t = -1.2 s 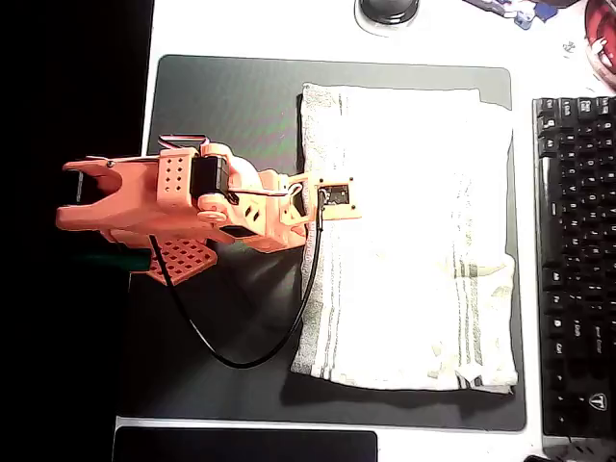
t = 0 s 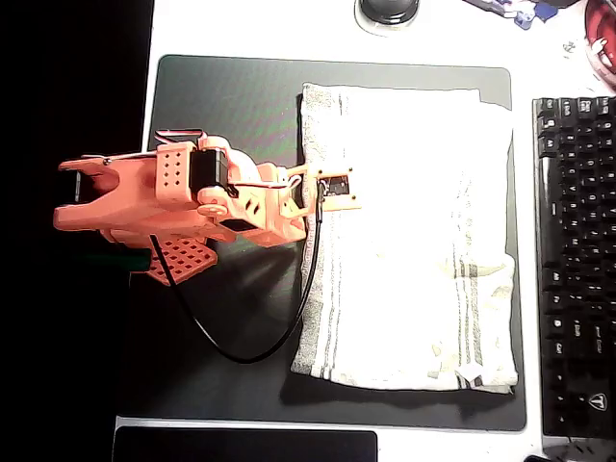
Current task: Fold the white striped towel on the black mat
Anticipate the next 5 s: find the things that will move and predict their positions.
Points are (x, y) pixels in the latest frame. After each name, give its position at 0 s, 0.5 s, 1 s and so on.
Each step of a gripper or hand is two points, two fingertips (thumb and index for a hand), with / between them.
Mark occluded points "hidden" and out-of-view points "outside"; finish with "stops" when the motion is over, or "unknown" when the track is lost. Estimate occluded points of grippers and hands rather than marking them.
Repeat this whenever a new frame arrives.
white striped towel: (406, 240) (406, 240) (406, 240) (406, 240) (406, 240) (406, 240) (406, 240) (406, 236) (405, 229) (404, 250) (403, 277)
orange robot gripper: (305, 237)/(305, 229) (318, 191)/(317, 181) (330, 146)/(329, 133) (343, 100)/(341, 85) (356, 106)/(351, 79) (363, 114)/(358, 85) (367, 117)/(363, 100) (372, 119)/(371, 109) (381, 124)/(379, 115) (369, 192)/(372, 180) (352, 276)/(361, 260)
human hand: outside outside outside (54, 331)/(40, 345) (83, 322)/(71, 338) (100, 329)/(88, 346) (100, 335)/(88, 351) outside outside outside outside

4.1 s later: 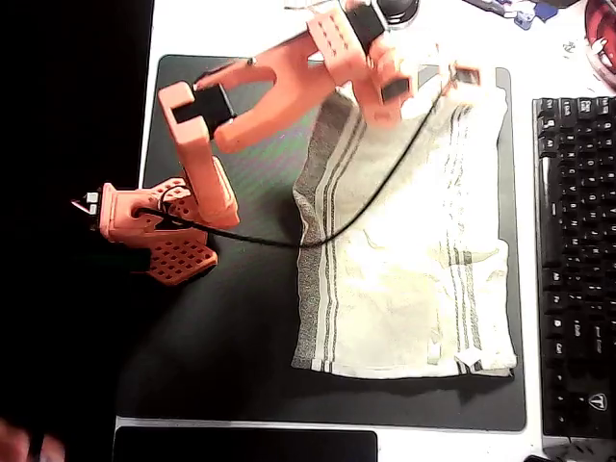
white striped towel: (405, 228) (404, 255) (403, 283) (401, 310) (401, 310) (401, 310) (402, 309) (398, 299) (395, 294) stops
orange robot gripper: (382, 125)/(381, 116) (365, 209)/(370, 196) (349, 293)/(359, 276) (332, 377)/(347, 355) (308, 286)/(317, 269) (305, 285)/(310, 271) (305, 279)/(309, 266) (306, 261)/(308, 249) (302, 238)/(302, 228) (307, 232)/(306, 223) (309, 241)/(309, 233)

